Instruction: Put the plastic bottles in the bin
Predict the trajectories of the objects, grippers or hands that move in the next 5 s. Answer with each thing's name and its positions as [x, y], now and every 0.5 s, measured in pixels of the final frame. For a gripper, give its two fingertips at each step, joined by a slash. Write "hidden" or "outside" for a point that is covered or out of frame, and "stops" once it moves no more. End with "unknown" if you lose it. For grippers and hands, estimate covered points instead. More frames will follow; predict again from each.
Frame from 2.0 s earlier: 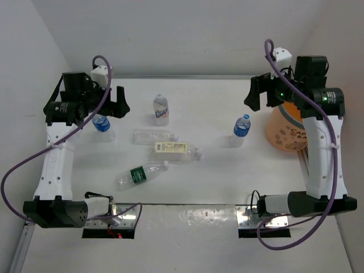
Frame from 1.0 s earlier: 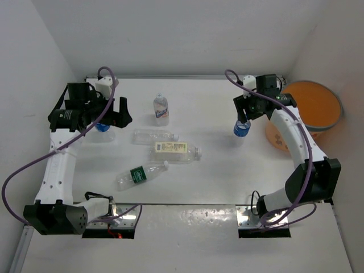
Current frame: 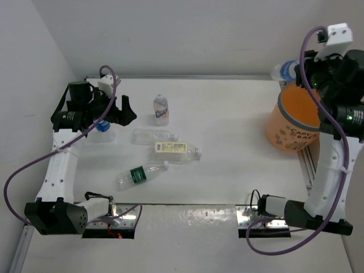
blue-label bottle with blue cap: [290, 71] [316, 82] [312, 118] [309, 119] [295, 116] [291, 115] [290, 116] [293, 117] [296, 122] stops
clear bottle with white and orange label: [162, 110] [162, 110] [162, 110] [162, 110] [162, 110] [171, 92] [194, 99] [198, 106] [202, 112] [223, 107] [309, 83]
robot's left gripper: [119, 109]/[136, 115] [128, 104]/[145, 110] [140, 96]/[157, 103] [151, 93]/[165, 100] [159, 95]/[164, 98] [162, 79]/[167, 82] [180, 81]/[182, 87] [187, 88]/[189, 93] [188, 92]/[190, 97] [179, 84]/[184, 96] [126, 65]/[138, 69]
robot's right gripper: [298, 65]/[306, 64] [327, 74]/[335, 74] [312, 99]/[333, 102] [304, 96]/[325, 99] [294, 97]/[315, 99] [263, 91]/[282, 82] [202, 92]/[215, 70] [189, 106]/[202, 83] [190, 111]/[201, 90] [197, 106]/[206, 93] [308, 60]/[328, 59]

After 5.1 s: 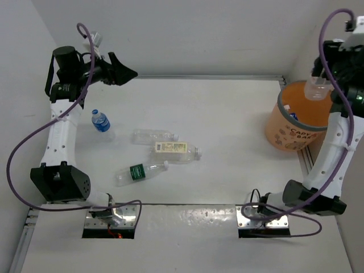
clear bottle with white and orange label: [321, 80] [328, 101] [303, 113] [303, 113] [303, 113] hidden [303, 113] stops
blue-label bottle with white cap: [103, 126] [103, 126] [103, 126] [103, 126] [105, 124] [121, 105] [159, 97] [181, 95] [263, 78] [319, 85] [303, 108]
robot's left gripper: [122, 70]/[135, 73] [74, 84]/[94, 84] [77, 113]/[93, 116] [88, 119]/[102, 126] [97, 117]/[106, 121] [107, 85]/[114, 93] [151, 88]/[153, 101] [164, 90]/[165, 102] [142, 80]/[148, 92] [123, 94]/[135, 104] [111, 132]/[119, 145]
robot's right gripper: [319, 60]/[340, 60] [329, 83]/[347, 88] [311, 77]/[334, 82] [284, 73]/[309, 71] [258, 81]/[282, 74] [211, 98]/[227, 82] [171, 114]/[180, 91] [169, 108]/[173, 95] [272, 68]/[286, 64] [319, 84]/[334, 88] [313, 86]/[337, 95]

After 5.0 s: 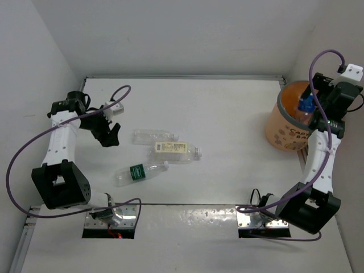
blue-label bottle with white cap: [305, 108] [290, 107] [288, 111] [288, 111] [288, 111] hidden [288, 111] hidden [288, 111] stops
green-label bottle: [141, 172] [142, 173] [143, 175] [143, 160] [156, 113] [175, 91] [178, 94] [204, 82] hidden hidden [309, 110]
robot's left gripper: [110, 131]/[119, 143] [120, 161]/[124, 174] [129, 173]/[132, 187] [126, 163]/[128, 172] [148, 119]/[151, 128] [171, 107]/[173, 114] [174, 112]/[175, 118] [151, 95]/[160, 106] [143, 95]/[154, 104] [141, 97]/[153, 106] [125, 97]/[140, 102]
robot's right gripper: [313, 86]/[337, 95] [310, 77]/[336, 84] [300, 83]/[324, 89] [278, 87]/[300, 88] [240, 85]/[253, 79] [199, 73]/[211, 67] [177, 75]/[184, 71] [228, 57]/[236, 54] [334, 70]/[344, 69] [341, 75]/[351, 75] [329, 68]/[358, 70]

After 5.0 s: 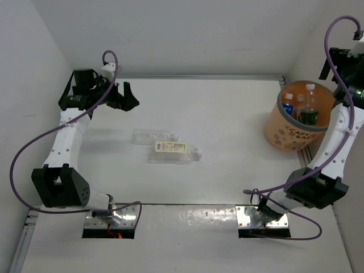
green-label bottle: [309, 110] [302, 114] [302, 114] [302, 114] [302, 114] hidden hidden hidden [302, 114] [302, 116] [300, 119]
clear unlabelled bottle: [155, 136] [155, 136] [155, 136] [154, 129] [144, 93] [185, 89] [196, 92] [211, 95] [312, 84] [297, 110] [291, 118]
robot's left gripper: [123, 96]/[138, 102] [119, 124]/[132, 132] [138, 125]/[142, 141] [142, 131]/[144, 141] [132, 98]/[139, 107] [174, 99]/[178, 110] [184, 102]/[187, 112] [176, 95]/[183, 109] [158, 94]/[168, 106] [157, 97]/[166, 109] [154, 101]/[164, 114]
robot's right gripper: [329, 66]/[357, 69] [281, 85]/[304, 84] [271, 97]/[292, 96] [265, 102]/[284, 100] [248, 91]/[264, 88] [220, 72]/[231, 71] [202, 72]/[212, 71] [216, 69]/[220, 68] [321, 56]/[330, 55] [297, 98]/[304, 97] [283, 109]/[300, 106]

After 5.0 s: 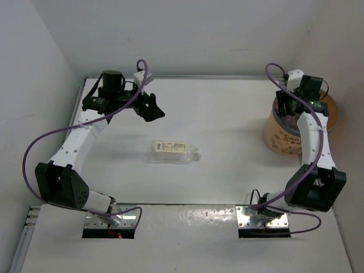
large yellow-label bottle: [174, 152] [174, 152] [174, 152] [179, 135] [192, 99] [197, 97] [197, 96] [200, 95] [241, 81] hidden [312, 105]
robot's left gripper: [154, 101]/[164, 114] [171, 135]/[175, 153] [168, 139]/[169, 158] [166, 140]/[169, 153] [186, 99]/[191, 111] [191, 99]/[194, 110] [191, 98]/[194, 109] [191, 95]/[196, 109] [151, 76]/[162, 87] [151, 84]/[161, 92] [152, 86]/[162, 94]
robot's right gripper: [283, 109]/[300, 106] [275, 63]/[298, 58] [258, 89]/[278, 85] [249, 95]/[267, 90] [222, 79]/[236, 75] [203, 72]/[217, 70] [204, 64]/[214, 63] [206, 63]/[211, 62] [263, 48]/[273, 46] [294, 82]/[304, 77] [295, 82]/[305, 77]

